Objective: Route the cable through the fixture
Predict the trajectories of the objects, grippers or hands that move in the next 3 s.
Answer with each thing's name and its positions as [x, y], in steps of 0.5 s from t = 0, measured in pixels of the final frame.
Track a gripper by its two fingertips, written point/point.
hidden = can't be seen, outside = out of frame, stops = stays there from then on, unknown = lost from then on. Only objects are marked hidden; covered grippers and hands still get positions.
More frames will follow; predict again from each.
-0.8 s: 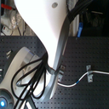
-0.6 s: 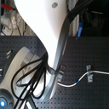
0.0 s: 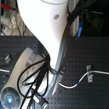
white cable with tape marks: [57, 81] [56, 81] [56, 81] [56, 80] [55, 80] [55, 80] [55, 80]
robot gripper: [46, 72]/[44, 75] [44, 69]/[42, 72] [40, 68]/[38, 71] [36, 68]/[34, 71] [35, 68]/[33, 72] [34, 69]/[32, 73] [34, 70]/[32, 73]

